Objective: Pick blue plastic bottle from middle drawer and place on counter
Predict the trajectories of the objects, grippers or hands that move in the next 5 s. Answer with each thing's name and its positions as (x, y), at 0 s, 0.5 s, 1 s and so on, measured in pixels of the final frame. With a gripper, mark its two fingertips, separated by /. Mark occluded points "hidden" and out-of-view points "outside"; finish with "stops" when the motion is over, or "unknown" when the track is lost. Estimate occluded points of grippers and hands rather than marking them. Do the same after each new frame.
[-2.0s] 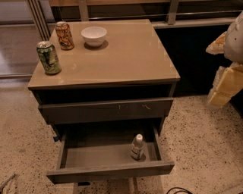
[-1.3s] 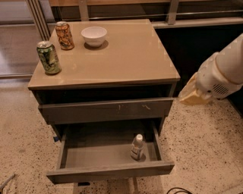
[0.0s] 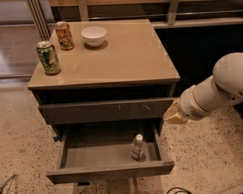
robot gripper with yellow fingers: (164, 117)/(165, 121) (161, 126)/(162, 131) (158, 136)/(159, 140) (159, 138)/(160, 143) (159, 139)/(159, 144) (157, 131)/(155, 155) (154, 131)/(151, 155) (149, 131)/(146, 155) (141, 132)/(139, 156) (136, 134)/(134, 156) (135, 136)/(134, 153)

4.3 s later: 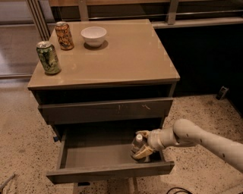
clear plastic bottle with white cap: (137, 147) (137, 148) (137, 148) (135, 138) (136, 120) (136, 107) (136, 105) (135, 83) (135, 72) (135, 68) (136, 61)
robot gripper with yellow fingers: (136, 133)/(134, 157) (136, 135)/(134, 154) (135, 138)/(133, 150) (133, 128)/(130, 142) (134, 108)/(130, 124) (135, 93)/(131, 111) (135, 91)/(131, 109) (135, 66)/(129, 85) (135, 55)/(129, 74) (136, 50)/(130, 69) (136, 43)/(131, 61)

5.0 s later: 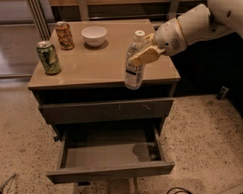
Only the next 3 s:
clear plastic bottle with white cap: (136, 61) (134, 54) (133, 52) (133, 51) (132, 51) (132, 52) (132, 53)
robot gripper with yellow fingers: (136, 43)/(131, 61) (134, 38)/(128, 54) (132, 36)/(127, 52) (132, 35)/(127, 51) (132, 34)/(126, 50) (132, 34)/(128, 54) (133, 33)/(131, 61)

